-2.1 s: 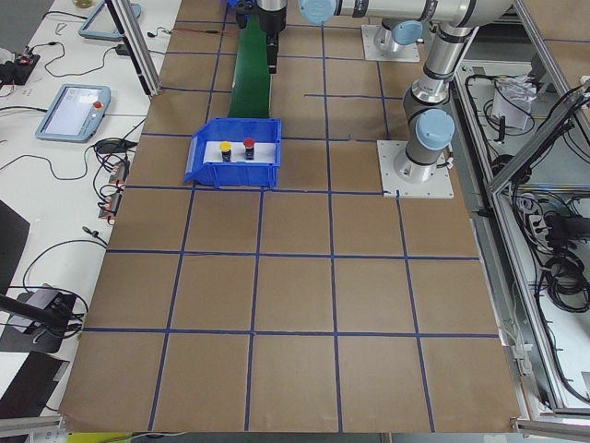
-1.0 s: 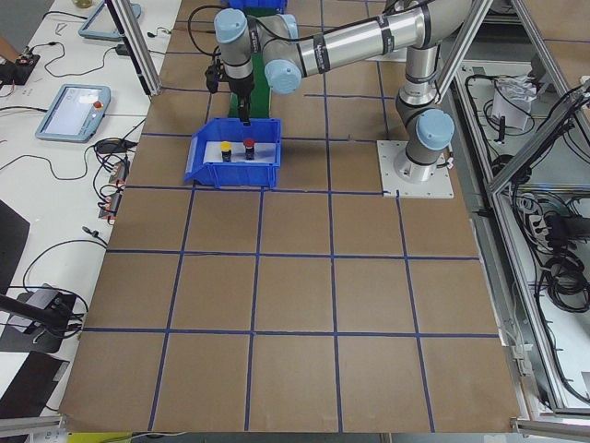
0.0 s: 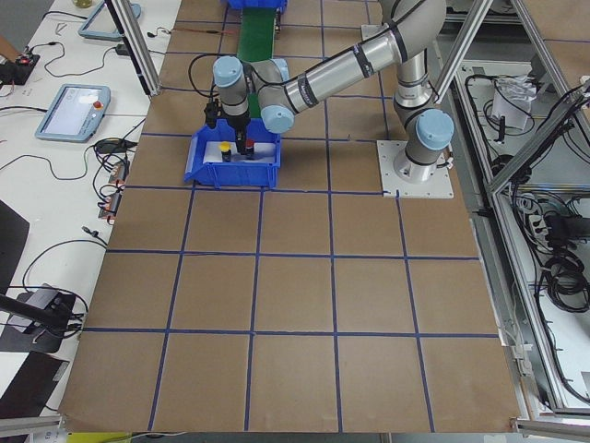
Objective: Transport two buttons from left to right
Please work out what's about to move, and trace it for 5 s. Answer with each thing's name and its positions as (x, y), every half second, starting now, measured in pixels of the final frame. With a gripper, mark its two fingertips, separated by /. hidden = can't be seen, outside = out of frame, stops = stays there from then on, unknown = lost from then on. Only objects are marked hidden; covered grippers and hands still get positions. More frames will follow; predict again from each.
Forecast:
red push button: (249, 149) (245, 144) (241, 139) (238, 132) (239, 116) (240, 99) (243, 100) (245, 102) hidden hidden hidden
robot's left gripper: (245, 155)/(244, 135) (250, 159)/(249, 140) (250, 153)/(249, 145) (239, 134)/(239, 126) (238, 100)/(238, 93) (242, 99)/(242, 92) (245, 102)/(245, 96) (245, 103)/(245, 89) (227, 103)/(226, 85) (218, 147)/(217, 126) (225, 161)/(223, 140)

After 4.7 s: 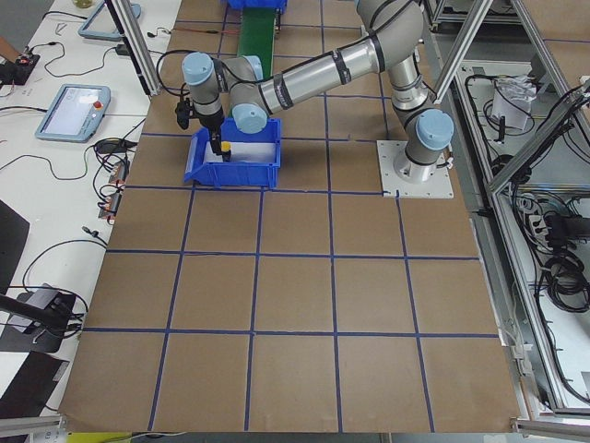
red push button: hidden hidden hidden hidden (247, 84) (247, 83) (247, 80) (248, 78) (248, 76) (248, 73) (248, 71)
yellow push button: (226, 152) (225, 151) (224, 151) (225, 130) (226, 102) (233, 96) (241, 98) (243, 99) (246, 100) (246, 97) (246, 95)
robot's left gripper: (221, 156)/(219, 135) (226, 161)/(224, 141) (226, 157)/(225, 147) (218, 144)/(217, 136) (223, 104)/(223, 97) (239, 97)/(239, 90) (240, 104)/(241, 97) (243, 109)/(244, 100) (234, 97)/(237, 80) (241, 70)/(243, 53) (274, 72)/(274, 54)

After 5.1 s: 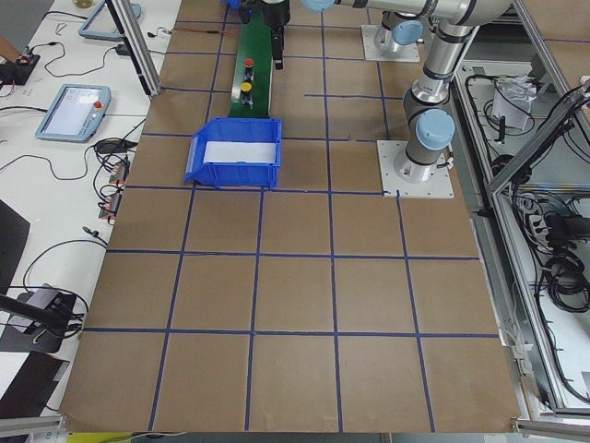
red push button: (248, 70) (248, 68) (249, 66) (249, 64) (250, 62) (250, 60) (250, 57) (250, 55) (251, 53) (251, 51) (251, 49)
yellow push button: (246, 94) (247, 92) (247, 89) (247, 87) (247, 85) (247, 83) (248, 80) (248, 78) (248, 76) (248, 73) (249, 71)
robot's left gripper: (279, 70)/(280, 52) (283, 67)/(284, 49) (273, 73)/(273, 55) (273, 76)/(272, 57) (273, 77)/(272, 58) (271, 79)/(269, 60) (272, 79)/(270, 61) stops
robot's right gripper: outside outside outside outside outside outside outside outside outside outside (262, 9)/(243, 9)

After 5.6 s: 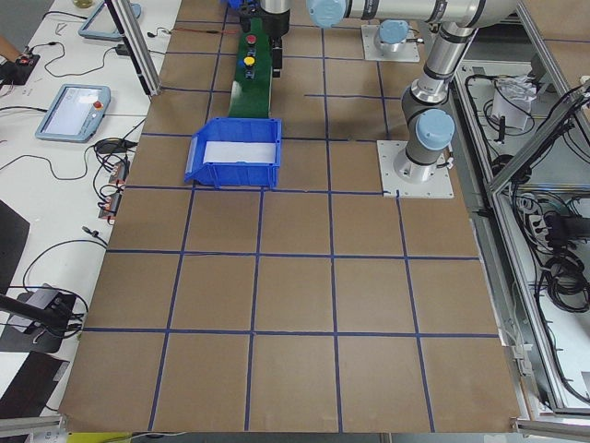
red push button: (252, 46) (252, 45) (252, 43) (252, 41) (253, 39) (253, 37) (253, 35) (253, 33) (253, 31) stops
yellow push button: (249, 68) (249, 66) (250, 64) (250, 62) (250, 60) (250, 58) (251, 56) (251, 54) (251, 52) stops

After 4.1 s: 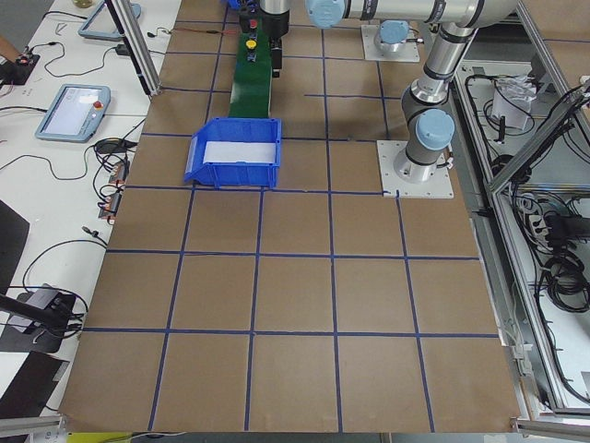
red push button: (253, 30) (253, 29) (253, 27) (254, 25) (254, 23) (254, 21) (254, 20) (254, 18) hidden hidden hidden
yellow push button: (251, 52) (251, 50) (251, 47) (252, 45) (252, 44) (253, 42) (253, 40) (253, 39) (253, 36) stops
robot's right gripper: (263, 17)/(244, 15) (264, 21)/(245, 19) (264, 22)/(245, 19) (264, 22)/(245, 20) (264, 22)/(245, 20) (264, 22)/(245, 20) (264, 22)/(245, 20) (264, 22)/(246, 20) (258, 22)/(249, 21) (248, 2)/outside outside

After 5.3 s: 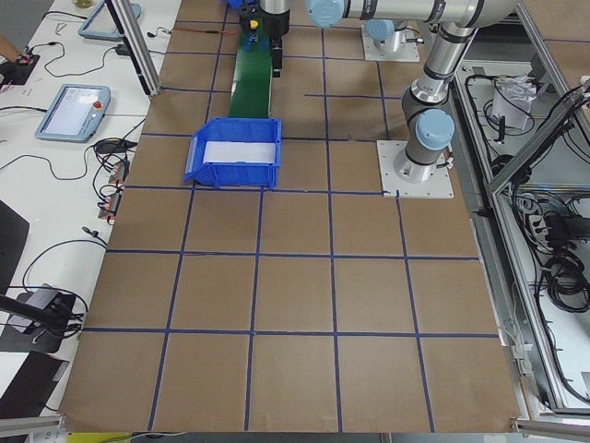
yellow push button: (254, 31) (254, 30) (254, 28) (254, 26) (254, 24) (254, 23) (254, 22) (255, 20) stops
robot's right gripper: outside outside outside outside outside outside (261, 8)/(242, 6) (262, 14)/(243, 12) stops

